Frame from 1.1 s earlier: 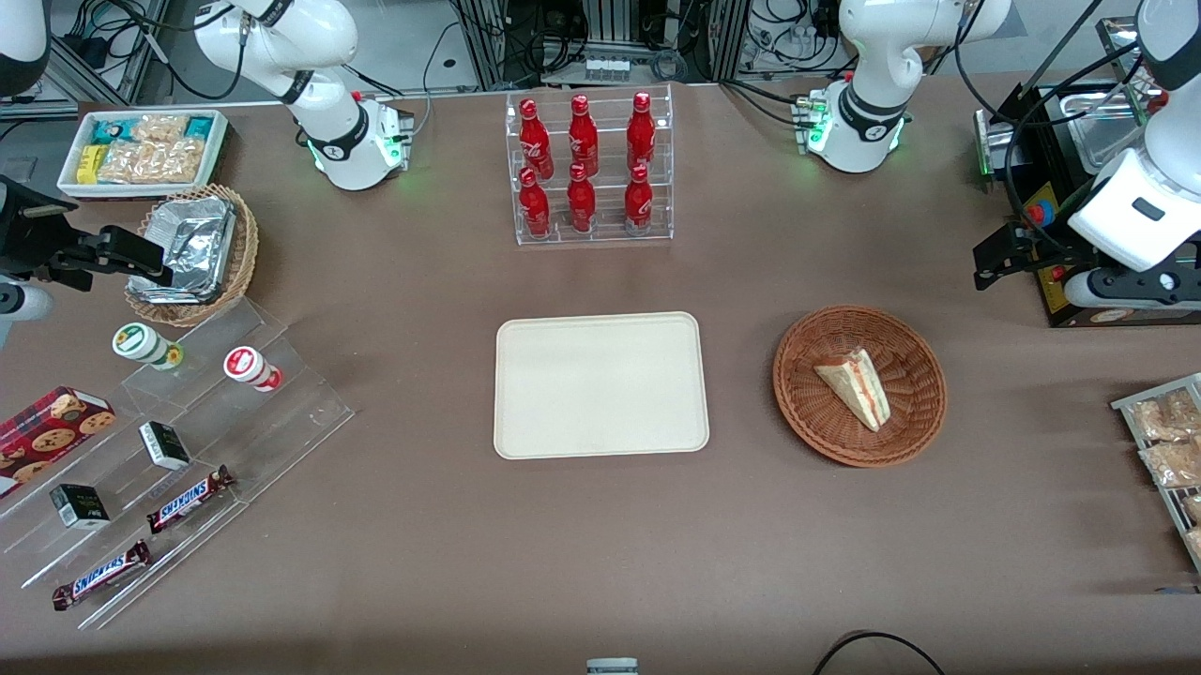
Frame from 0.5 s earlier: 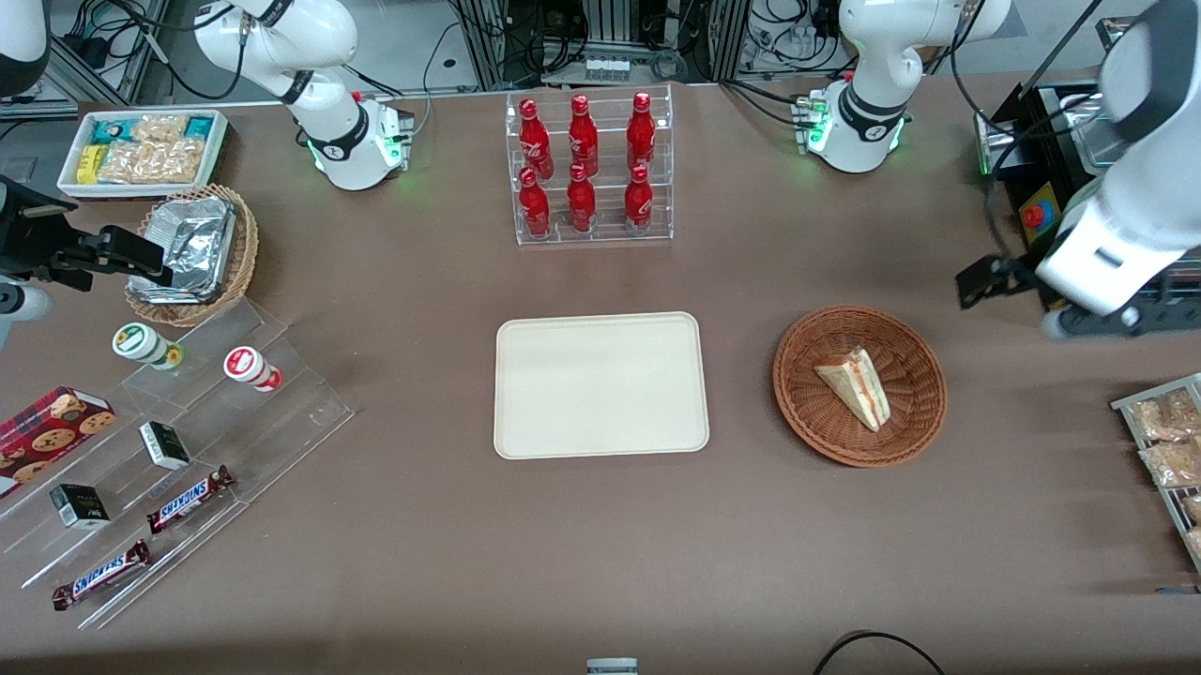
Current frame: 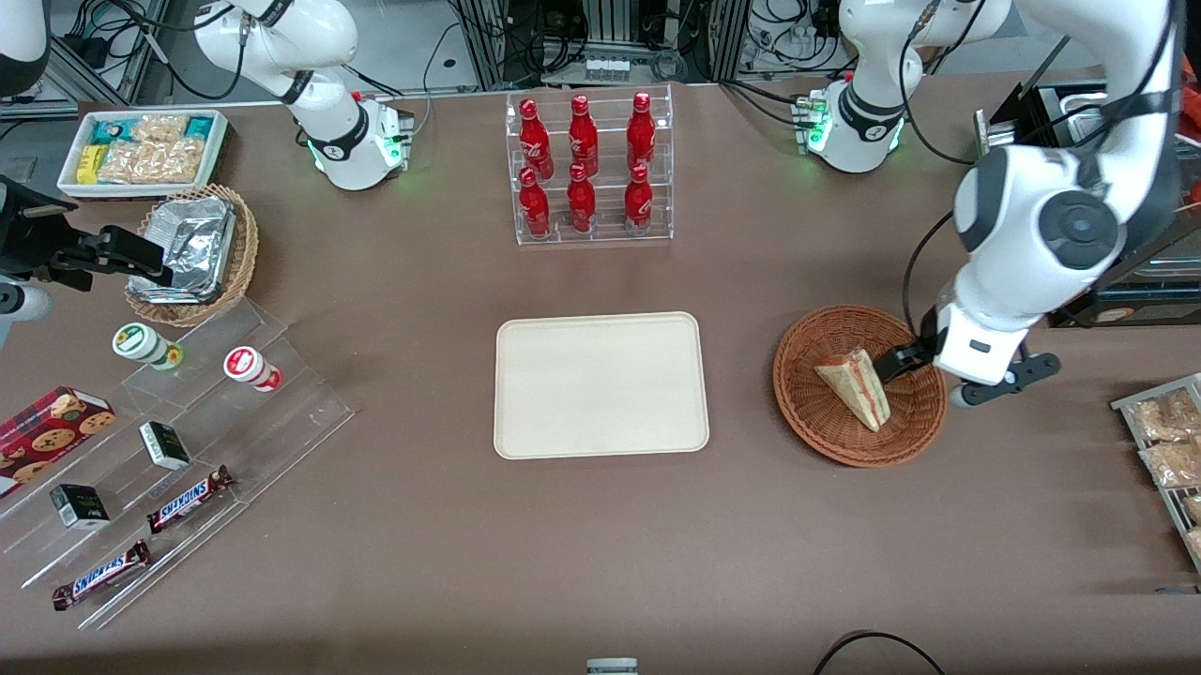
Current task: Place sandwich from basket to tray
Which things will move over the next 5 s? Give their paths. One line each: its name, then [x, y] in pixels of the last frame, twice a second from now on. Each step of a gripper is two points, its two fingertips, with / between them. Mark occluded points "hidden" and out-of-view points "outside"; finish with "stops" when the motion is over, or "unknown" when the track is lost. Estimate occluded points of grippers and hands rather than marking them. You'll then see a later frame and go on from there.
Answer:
triangular sandwich: [856, 386] [856, 386] [856, 386] [862, 389] [835, 394] [731, 392] [631, 386] [612, 385] [604, 381] [595, 375] [595, 375]
gripper: [887, 376]/[941, 355] [849, 384]/[888, 355] [834, 381]/[872, 354] [844, 376]/[861, 364] [842, 375]/[851, 370] [711, 355]/[720, 352] [624, 361]/[632, 360] [609, 358]/[618, 358] [602, 353]/[610, 353] [595, 351]/[603, 351] [583, 354]/[615, 354]

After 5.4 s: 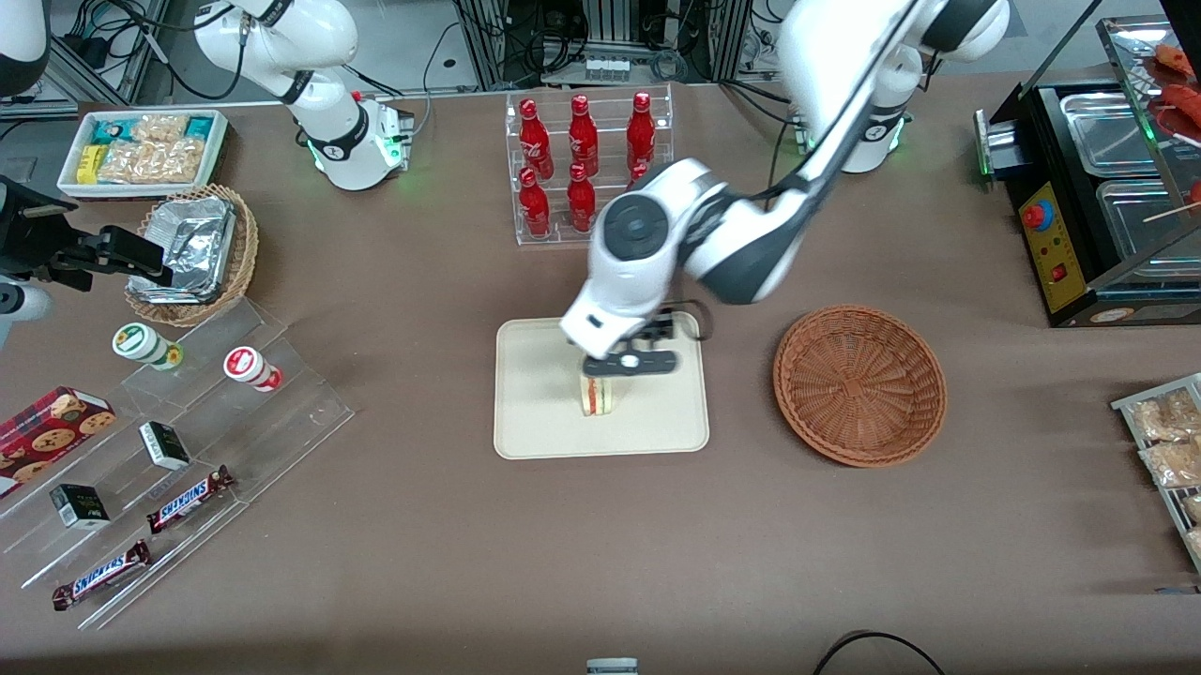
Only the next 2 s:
gripper: [590, 346]/[646, 343] [788, 368]/[854, 349] [937, 312]/[1013, 304] [972, 273]/[1052, 271] [983, 268]/[1064, 268]

